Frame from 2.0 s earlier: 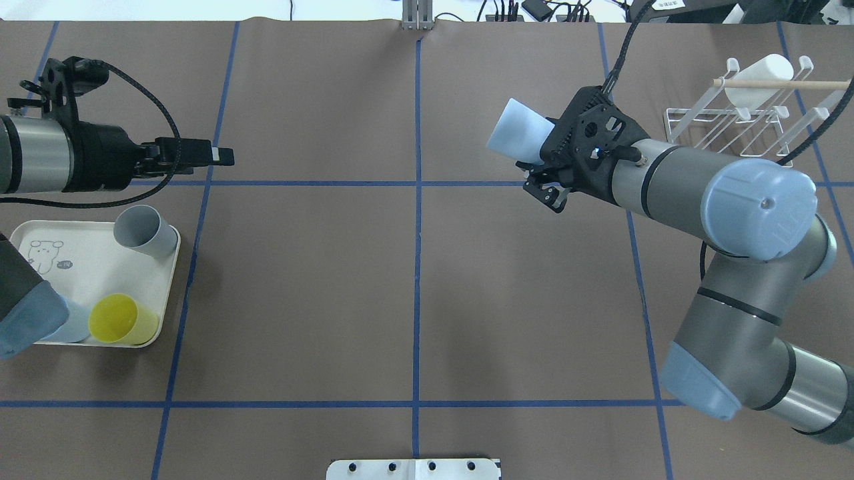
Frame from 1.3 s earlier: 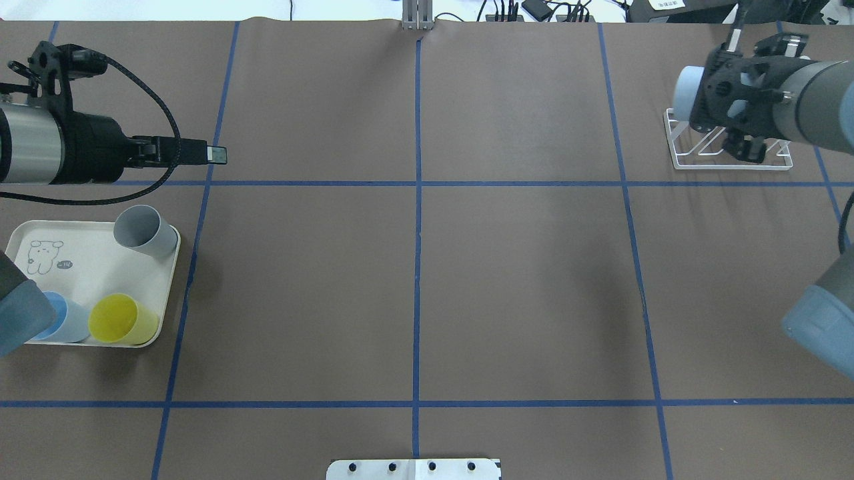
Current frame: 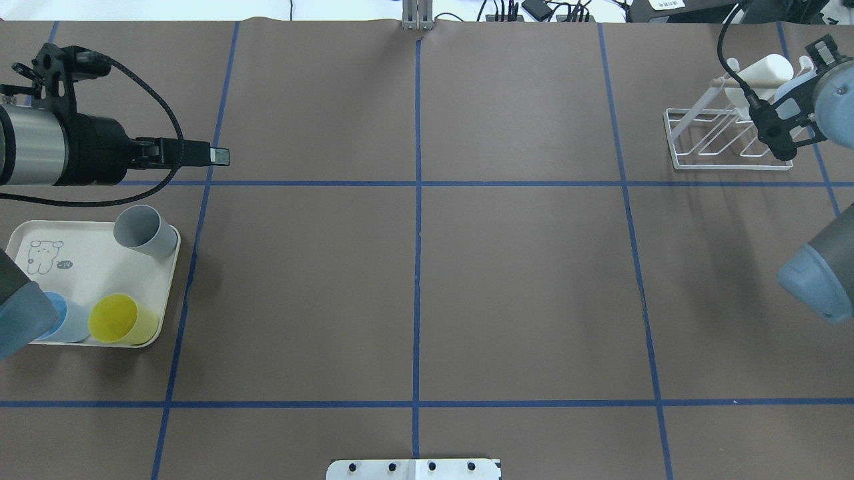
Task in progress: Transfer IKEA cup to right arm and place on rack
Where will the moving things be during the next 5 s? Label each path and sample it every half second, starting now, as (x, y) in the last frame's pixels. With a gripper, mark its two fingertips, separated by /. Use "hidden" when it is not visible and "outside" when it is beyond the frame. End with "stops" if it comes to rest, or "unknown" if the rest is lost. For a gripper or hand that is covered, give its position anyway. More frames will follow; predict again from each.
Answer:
pale blue cup: (793, 99) (795, 100) (787, 97) (778, 93) (778, 93) (779, 95) (775, 101) (771, 106) (769, 110) (767, 113) (765, 117)
robot's right gripper: (849, 98)/(826, 63) (847, 99)/(824, 66) (834, 97)/(812, 64) (825, 94)/(803, 61) (824, 91)/(803, 58) (826, 96)/(806, 63) (825, 101)/(806, 67) (818, 107)/(799, 74) (811, 111)/(792, 78) (813, 114)/(790, 77) (809, 112)/(785, 72)

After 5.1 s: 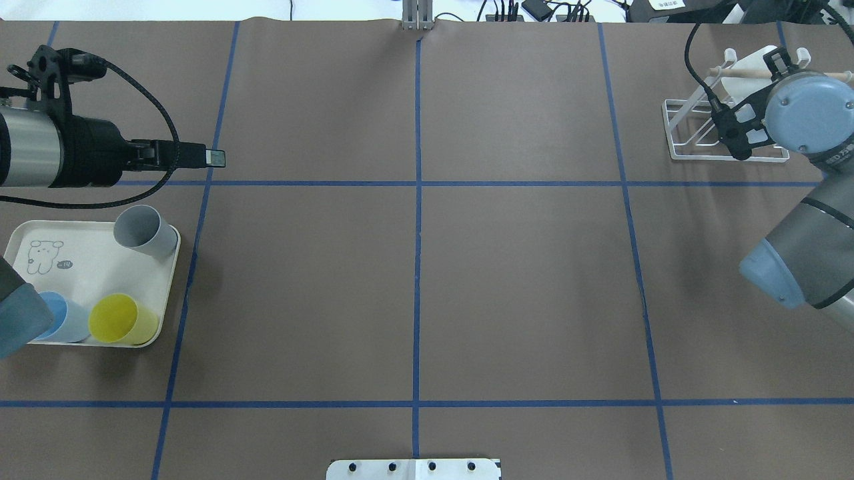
grey cup: (145, 231) (145, 231) (145, 231) (145, 231) (146, 230) (148, 229) (150, 228) (140, 220) (139, 200) (203, 166) (281, 133)
robot's left gripper: (178, 160)/(221, 160) (114, 159)/(159, 171) (61, 155)/(111, 172) (86, 169)/(130, 185) (99, 192)/(143, 207) (109, 206)/(138, 216) (125, 212)/(135, 215) (124, 217)/(125, 218) (106, 184)/(107, 184) (177, 159)/(177, 158) (254, 138)/(254, 137)
robot's right gripper: (803, 110)/(781, 69) (747, 126)/(746, 69) (644, 179)/(673, 128) (560, 193)/(601, 151) (552, 192)/(594, 151) (552, 193)/(595, 151) (553, 193)/(595, 152) (552, 194)/(594, 153) (539, 195)/(581, 153) (475, 207)/(514, 162) (413, 248)/(446, 196)

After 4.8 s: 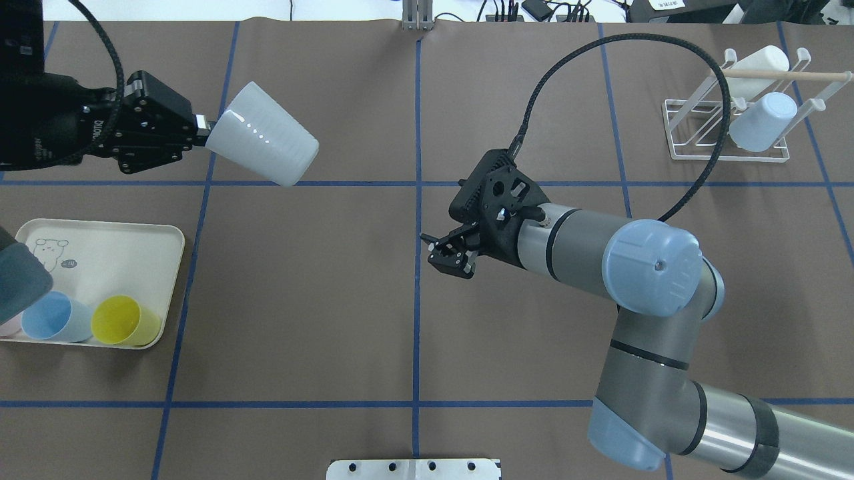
grey cup: (262, 135) (327, 154) (355, 172) (362, 182) (363, 189) (372, 200) (378, 211) (380, 216) (384, 217) (391, 210) (399, 204)
robot's left gripper: (232, 137)/(232, 136) (299, 158)/(299, 157) (325, 178)/(326, 177) (333, 184)/(334, 183) (333, 189)/(334, 189) (341, 200)/(342, 199) (347, 212)/(348, 211) (350, 216)/(351, 215) (350, 216)/(351, 215) (340, 219)/(355, 206) (292, 207)/(324, 184)
robot's right gripper: (428, 236)/(462, 187) (393, 262)/(425, 205) (383, 262)/(415, 204) (376, 261)/(409, 202) (376, 259)/(409, 200) (376, 258)/(410, 200) (374, 261)/(408, 202) (372, 259)/(405, 203) (375, 246)/(400, 203) (379, 236)/(406, 195) (385, 233)/(412, 192)

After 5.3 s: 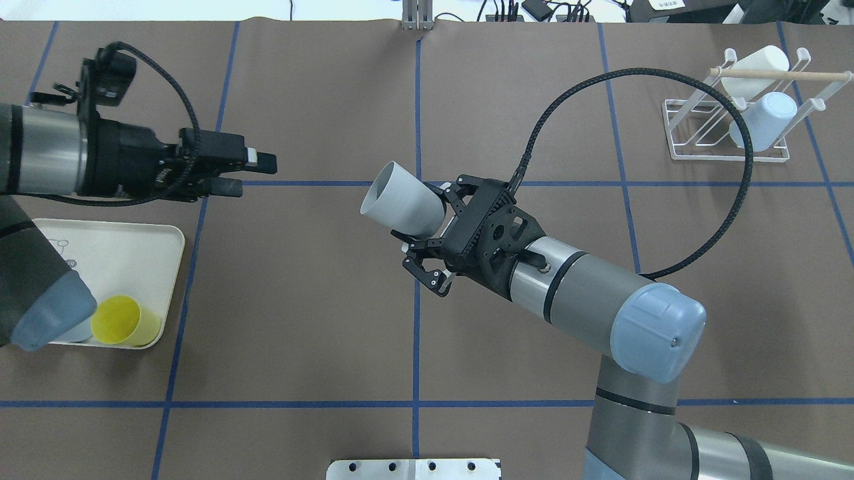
grey cup: (403, 200) (469, 151) (556, 113) (651, 83) (735, 83) hidden hidden hidden hidden hidden hidden
robot's left gripper: (239, 186)/(270, 166) (181, 178)/(211, 168) (178, 179)/(208, 169) stops
robot's right gripper: (397, 230)/(424, 190) (462, 183)/(488, 146) (575, 137)/(598, 95) (718, 101)/(730, 52) (795, 110)/(791, 65) (785, 125)/(774, 85) (777, 117)/(763, 78) (784, 109)/(771, 70) (780, 107)/(766, 70) stops

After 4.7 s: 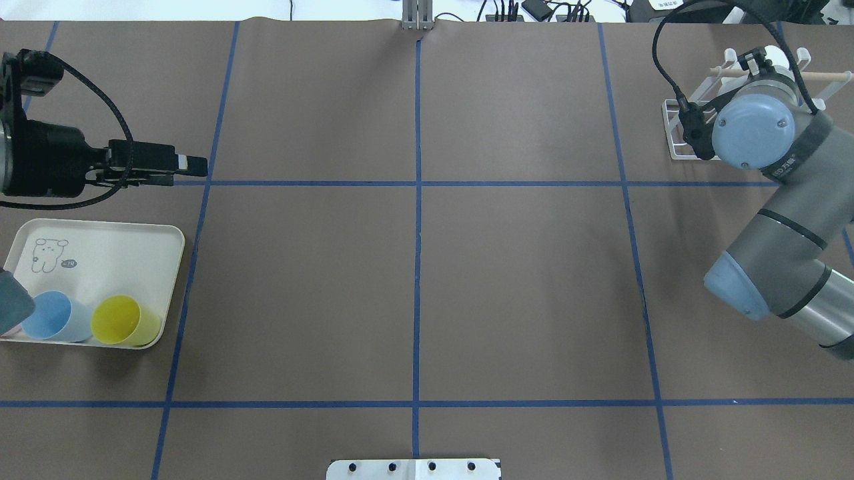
robot's left gripper: (174, 177)/(206, 168) (174, 177)/(205, 168) (175, 177)/(206, 168) (175, 177)/(206, 168) (161, 179)/(193, 176) (74, 181)/(112, 199) outside/(13, 230) outside outside outside outside
robot's right gripper: (780, 103)/(764, 68) (772, 104)/(756, 70) (770, 103)/(754, 69) (768, 103)/(751, 66) (738, 88)/(726, 47) (655, 124)/(667, 75) (569, 155)/(608, 107) (512, 176)/(559, 137) (507, 186)/(554, 147) stops

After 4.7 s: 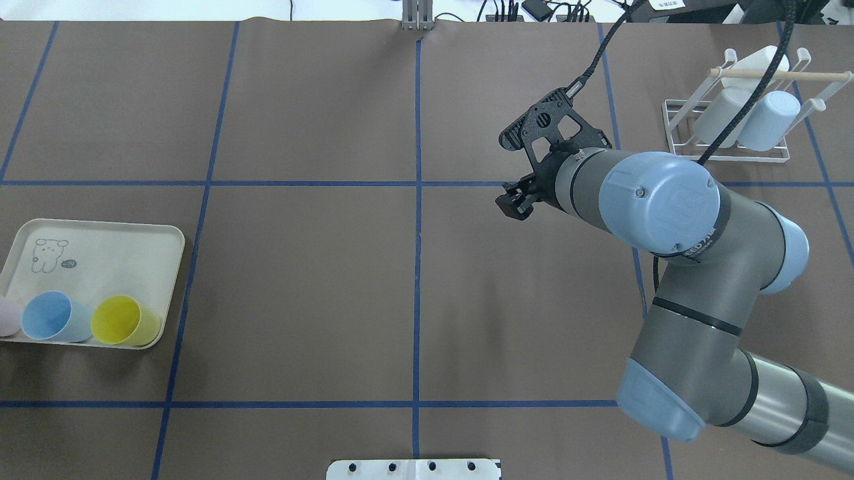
pink cup: (1, 317) (1, 317) (1, 313) (2, 317) (1, 305) (3, 256) (23, 203) (108, 136) (269, 137) (338, 157) (364, 177)
robot's left gripper: outside outside outside outside outside outside (2, 175)/(2, 175) (124, 134)/(125, 133) (263, 155)/(263, 153) (315, 170)/(316, 168) (333, 190)/(334, 188)
robot's right gripper: (510, 188)/(556, 150) (513, 190)/(558, 151) (513, 190)/(559, 151) (513, 190)/(558, 151) (511, 191)/(556, 152) (494, 196)/(539, 157) (451, 212)/(494, 170) (415, 233)/(457, 185) (400, 241)/(442, 190) (387, 245)/(427, 190) (377, 243)/(418, 187)

